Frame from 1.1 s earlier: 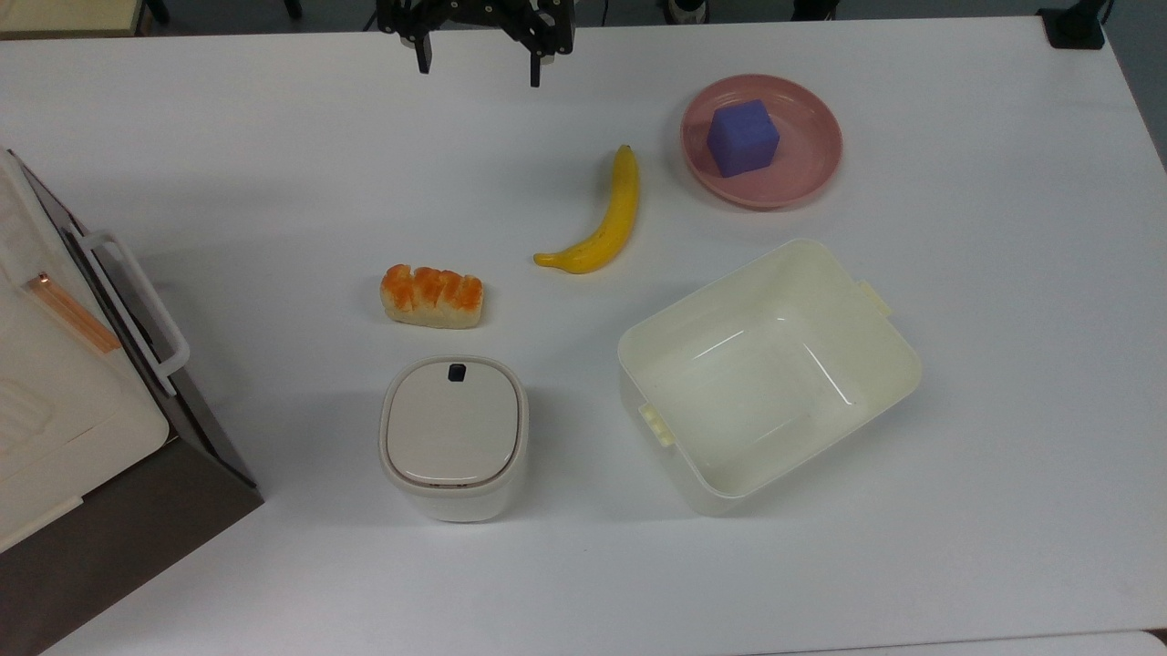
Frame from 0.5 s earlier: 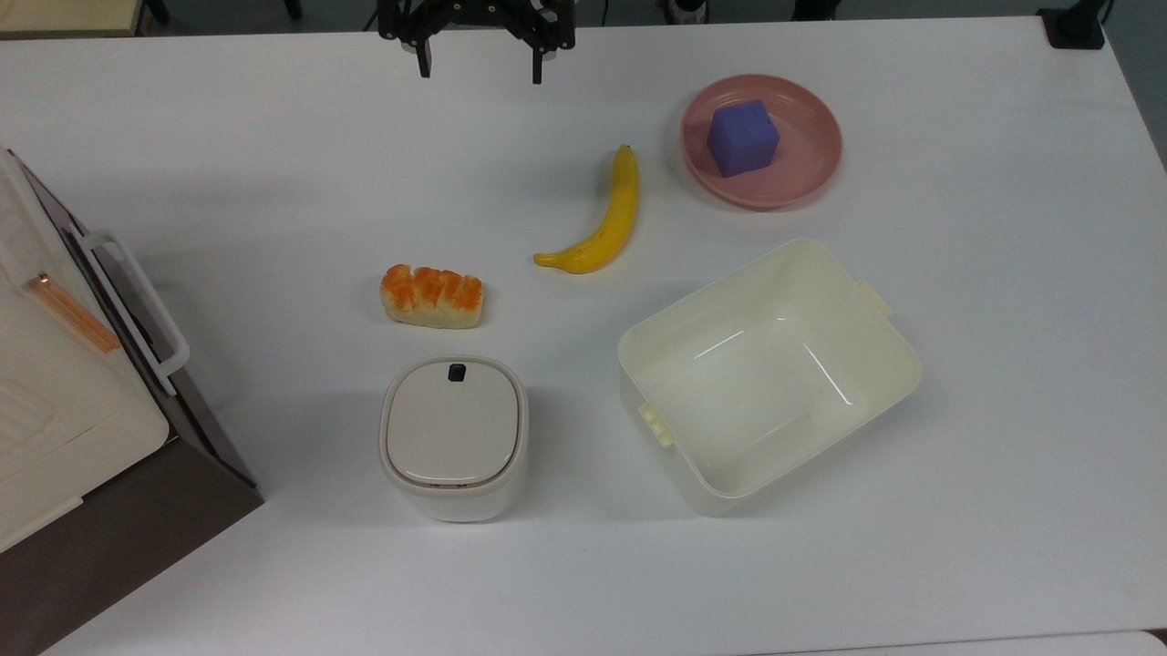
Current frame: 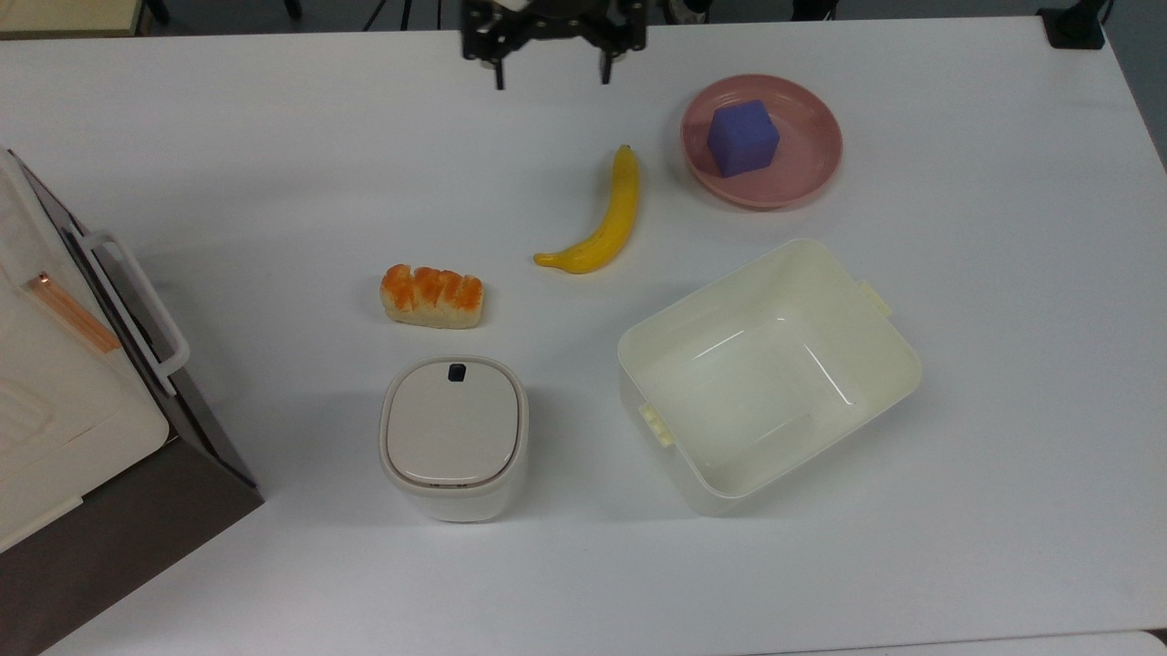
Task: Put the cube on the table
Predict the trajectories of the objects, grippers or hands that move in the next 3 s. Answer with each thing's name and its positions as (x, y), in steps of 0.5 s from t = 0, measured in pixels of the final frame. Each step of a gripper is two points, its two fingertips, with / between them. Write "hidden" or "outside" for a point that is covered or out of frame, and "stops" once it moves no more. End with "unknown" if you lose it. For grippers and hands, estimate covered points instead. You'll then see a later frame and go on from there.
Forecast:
purple cube: (742, 138) (742, 138) (742, 138) (747, 136) (681, 149) (560, 193) (518, 220)
robot gripper: (500, 89)/(605, 84) (647, 94)/(731, 68) (712, 121)/(775, 92) (724, 136)/(779, 110) (660, 152)/(710, 133) (490, 176)/(563, 165) (397, 184)/(492, 177)

